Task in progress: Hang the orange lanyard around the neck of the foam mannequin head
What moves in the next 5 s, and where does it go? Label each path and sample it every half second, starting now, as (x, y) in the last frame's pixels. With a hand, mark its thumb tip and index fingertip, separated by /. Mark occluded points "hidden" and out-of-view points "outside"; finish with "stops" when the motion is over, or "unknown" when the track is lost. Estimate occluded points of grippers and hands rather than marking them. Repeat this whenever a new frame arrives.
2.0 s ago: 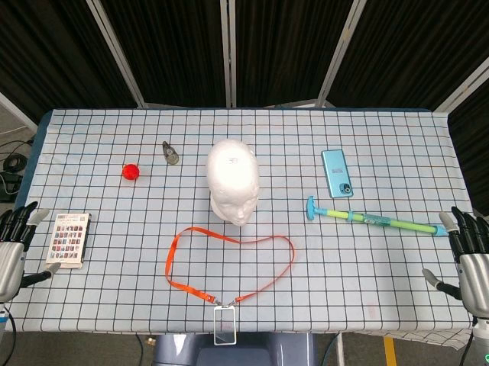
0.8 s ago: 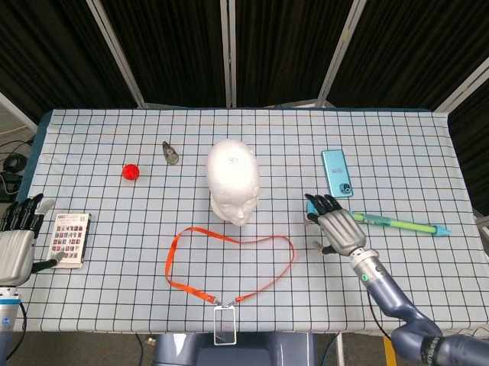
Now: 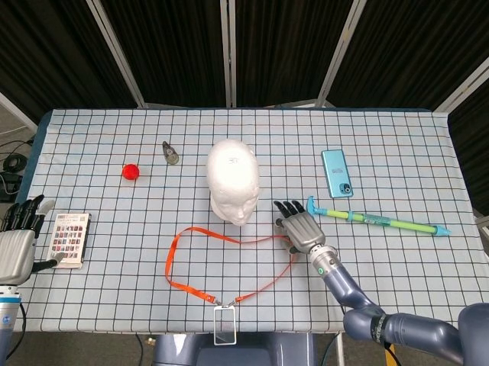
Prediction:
orange lanyard with badge holder: (225, 283) (225, 283) (227, 284) (228, 284) (228, 284) (228, 285) (228, 286) (228, 287) (229, 284) (227, 270) (229, 237)
left robot hand: (64, 253)/(54, 201) (63, 253)/(53, 201) (69, 254)/(62, 203) (111, 241)/(116, 200) (166, 236)/(179, 206) (187, 241)/(198, 220) (190, 239)/(199, 231) (190, 241)/(194, 238) (191, 234)/(194, 232) (183, 216)/(186, 215) (176, 188)/(180, 186)
right robot hand: (284, 240)/(277, 227) (283, 241)/(277, 232) (281, 242)/(279, 238) (283, 246)/(280, 243) (282, 248)/(280, 244) (283, 247)/(281, 243) (285, 246)/(285, 243) (285, 246)/(285, 243) (283, 242)/(282, 239) (275, 230)/(275, 226) (272, 204)/(273, 200)

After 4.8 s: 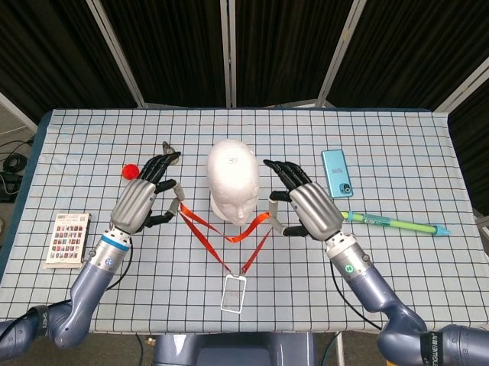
orange lanyard with badge holder: (228, 251) (230, 221) (231, 193) (240, 188) (250, 192) (253, 194) (253, 194) (253, 194) (253, 194) (253, 195) (253, 201)
left robot hand: (179, 201)/(182, 199) (174, 173)/(177, 171) (175, 151)/(179, 149) (184, 155)/(182, 125) (186, 159)/(181, 110) (155, 172)/(151, 120) (104, 204)/(97, 152) (74, 232)/(63, 180) (72, 235)/(61, 182) (73, 235)/(62, 182) (75, 235)/(65, 183)
right robot hand: (270, 218)/(271, 214) (274, 188)/(276, 184) (280, 154)/(283, 151) (286, 138)/(289, 135) (294, 138)/(297, 111) (317, 157)/(315, 116) (334, 194)/(320, 163) (307, 231)/(282, 211) (266, 246)/(243, 230) (262, 255)/(241, 241) (264, 271)/(242, 259)

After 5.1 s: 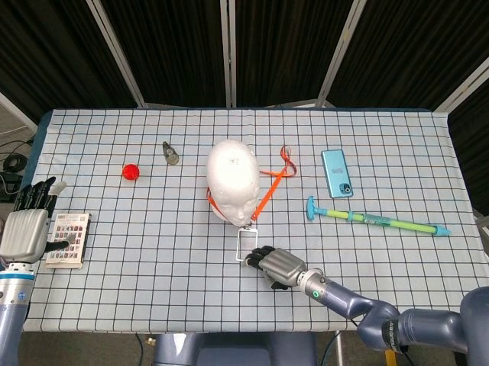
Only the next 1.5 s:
orange lanyard with badge holder: (253, 203) (251, 221) (251, 225) (251, 225)
right robot hand: (265, 274)/(242, 264) (271, 297)/(247, 291) (282, 300)/(256, 289) (314, 268)/(283, 246)

